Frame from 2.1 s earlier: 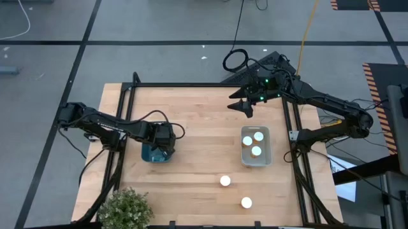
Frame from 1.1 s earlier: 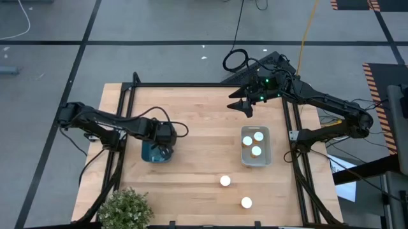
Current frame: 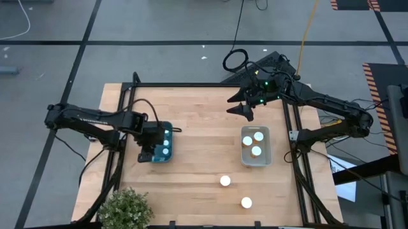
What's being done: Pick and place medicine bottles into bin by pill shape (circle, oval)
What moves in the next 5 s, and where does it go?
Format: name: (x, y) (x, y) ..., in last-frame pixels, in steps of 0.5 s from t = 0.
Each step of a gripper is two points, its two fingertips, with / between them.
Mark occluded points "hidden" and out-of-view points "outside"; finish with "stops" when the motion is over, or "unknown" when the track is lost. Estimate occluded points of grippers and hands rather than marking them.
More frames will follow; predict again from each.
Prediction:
robot's left gripper: (155, 148)/(154, 155) (158, 151)/(157, 158) (158, 154)/(157, 161) (158, 156)/(157, 162) (158, 155)/(157, 162) (157, 155)/(156, 161) (157, 156)/(156, 160) (157, 154)/(156, 160) (157, 156)/(156, 160) (155, 155)/(154, 159) (152, 151)/(151, 155)

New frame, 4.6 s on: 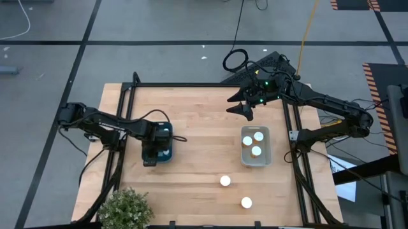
blue medicine bottle with white cap: (159, 153) (161, 147) (167, 136) (190, 118) (206, 116) (208, 117) (211, 115) stops
robot's left gripper: (155, 154)/(154, 158) (151, 150)/(151, 154) (163, 137)/(164, 142) (187, 118)/(188, 122) (206, 118)/(207, 121) (207, 118)/(208, 121) stops
robot's right gripper: (227, 110)/(228, 101) (227, 110)/(227, 101) (225, 109)/(225, 99) (215, 112)/(214, 102) (215, 117)/(213, 109) (215, 114)/(213, 107) (215, 116)/(214, 109) stops

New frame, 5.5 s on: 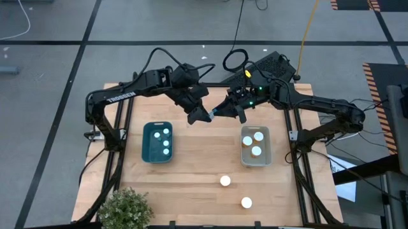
blue medicine bottle with white cap: (212, 114) (212, 113) (216, 90) (219, 66) (220, 54) (216, 55) (213, 56) (211, 57) (210, 58) (208, 59) (198, 68)
robot's left gripper: (210, 118)/(211, 121) (210, 112)/(213, 118) (204, 80)/(208, 88) (191, 59)/(197, 70) (199, 44)/(207, 54) (203, 47)/(209, 55) (204, 50)/(209, 57) (206, 54)/(210, 58) (207, 57)/(209, 60) stops
robot's right gripper: (214, 114)/(213, 112) (214, 112)/(213, 110) (215, 101)/(214, 99) (223, 66)/(221, 65) (231, 49)/(229, 47) (222, 56)/(219, 54) (219, 57)/(217, 55) (217, 58)/(215, 56) (216, 59)/(215, 57) stops

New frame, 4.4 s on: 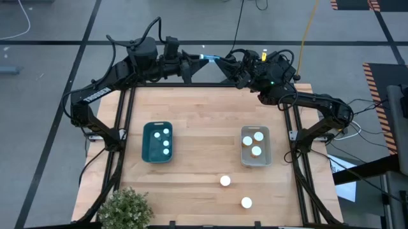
blue medicine bottle with white cap: (210, 58) (200, 67) (189, 76) (177, 105) (165, 135) (160, 149) stops
robot's left gripper: (207, 57)/(209, 60) (205, 58)/(208, 61) (191, 65)/(193, 68) (168, 106)/(171, 110) (161, 129)/(165, 132) (155, 141)/(159, 144) (151, 144)/(156, 147) (156, 145)/(160, 148) (155, 144)/(159, 148) (155, 144)/(159, 149) (153, 145)/(159, 151)
robot's right gripper: (216, 59)/(214, 57) (214, 60)/(212, 57) (211, 73)/(207, 70) (220, 91)/(219, 85) stops

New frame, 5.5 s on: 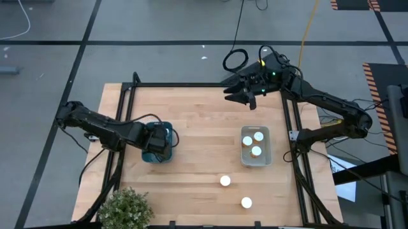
amber medicine bottle with white cap: (225, 181) (225, 181) (225, 181) (225, 181) (225, 181) (225, 181) (225, 181) (225, 181) (225, 181) (229, 172) (237, 157)
robot's left gripper: (156, 140)/(162, 147) (158, 127)/(164, 134) (149, 114)/(153, 122) (154, 113)/(157, 122) (155, 113)/(158, 121) (155, 111)/(158, 120) stops
robot's right gripper: (225, 97)/(224, 92) (235, 119)/(235, 110) (232, 153)/(235, 144) (228, 179)/(231, 168) (223, 187)/(225, 171) (223, 188)/(223, 172) (225, 189)/(223, 173) (226, 188)/(223, 174) (224, 185)/(222, 175) (223, 181)/(223, 172) (231, 162)/(233, 154)

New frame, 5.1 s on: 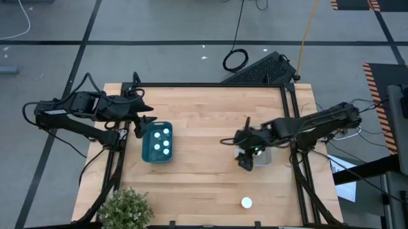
amber medicine bottle with white cap: (239, 154) (250, 151) (249, 153) stops
robot's right gripper: (236, 159)/(238, 151) (247, 155)/(250, 147) (246, 156)/(250, 149) (247, 155)/(251, 149) (246, 152)/(250, 146) (246, 154)/(249, 147) (245, 155)/(249, 146) (252, 157)/(256, 148) (247, 188)/(251, 176) (244, 206)/(250, 191) (245, 210)/(247, 193)

